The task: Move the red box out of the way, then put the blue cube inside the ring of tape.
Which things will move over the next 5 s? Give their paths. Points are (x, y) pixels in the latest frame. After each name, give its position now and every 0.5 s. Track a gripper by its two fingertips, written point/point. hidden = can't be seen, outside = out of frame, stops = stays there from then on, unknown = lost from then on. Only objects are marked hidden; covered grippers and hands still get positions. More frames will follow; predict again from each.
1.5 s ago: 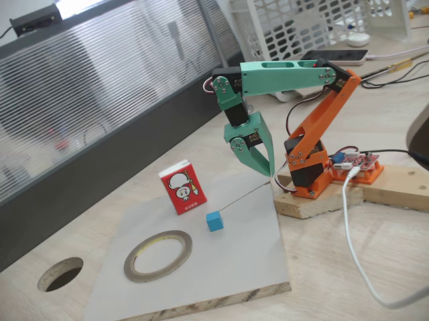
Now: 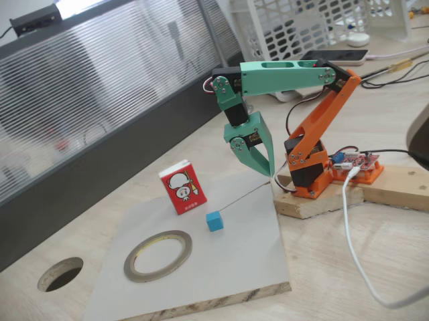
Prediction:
red box: (183, 187) (183, 187) (183, 187) (183, 187) (178, 186) (179, 188) (178, 188) (172, 186) (166, 185) (162, 185) (162, 185)
green gripper: (270, 177)/(273, 176) (251, 179)/(254, 179) (232, 181)/(235, 181) (213, 184)/(216, 184) (191, 184)/(193, 183) (190, 183)/(193, 182) (192, 191)/(195, 190) (174, 180)/(177, 179) (157, 168)/(159, 167) (150, 166)/(152, 165) (169, 178)/(171, 177)

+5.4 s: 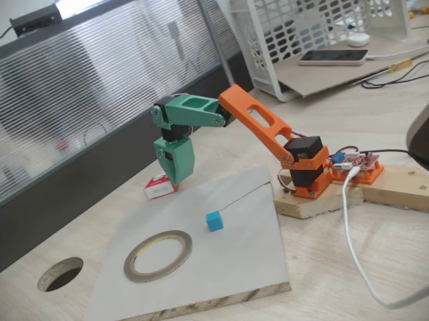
green gripper: (175, 185)/(177, 185) (157, 176)/(159, 175) (145, 172)/(147, 172) (155, 177)/(157, 177) (164, 184)/(166, 183) (166, 188)/(168, 187) (167, 193)/(169, 192) (178, 197)/(181, 195) (201, 198)/(204, 197) (223, 200)/(226, 200) (227, 205)/(229, 204)

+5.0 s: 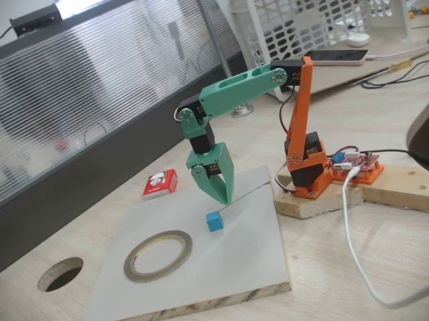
green gripper: (227, 205)/(229, 204) (227, 205)/(229, 204) (210, 209)/(229, 205) (186, 208)/(229, 205) (186, 208)/(229, 205) (190, 211)/(234, 207) (196, 216)/(239, 211) (187, 221)/(229, 216) (197, 223)/(224, 217) (201, 223)/(223, 217) (202, 226)/(224, 218)

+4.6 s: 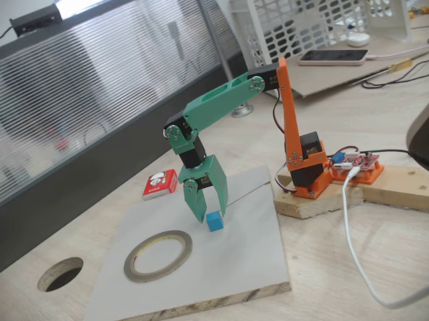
blue cube: (214, 221) (214, 221) (214, 221) (214, 221) (214, 221) (214, 220) (214, 217) (214, 215) (194, 198) (188, 199) (161, 213)
green gripper: (202, 223)/(223, 217) (202, 226)/(224, 219) (202, 229)/(224, 221) (202, 230)/(225, 222) (202, 230)/(225, 222) (204, 230)/(225, 223) (207, 231)/(225, 224) (210, 231)/(225, 225) (187, 213)/(202, 210) (180, 214)/(196, 211) (153, 228)/(170, 226)

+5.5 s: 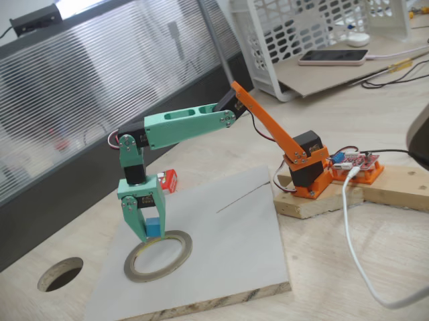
blue cube: (153, 227) (158, 234) (158, 234) (157, 234) (151, 242) (146, 254) stops
green gripper: (145, 243)/(162, 240) (151, 251)/(168, 247) (151, 251)/(168, 247) (150, 251)/(166, 247) (142, 252)/(162, 248) (133, 252)/(161, 247) (136, 247)/(164, 242) (165, 220)/(192, 215) (199, 200)/(209, 198) (232, 197)/(235, 196) (258, 201)/(260, 201)

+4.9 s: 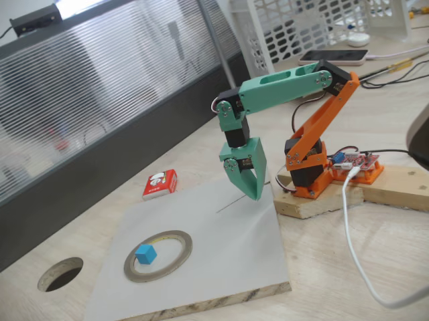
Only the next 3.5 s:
green gripper: (256, 201)/(259, 200) (262, 204)/(264, 203) (267, 207)/(270, 206) (267, 207)/(270, 207) (270, 207)/(273, 206) (280, 202)/(282, 201) (276, 199)/(279, 198) (276, 199)/(279, 198)

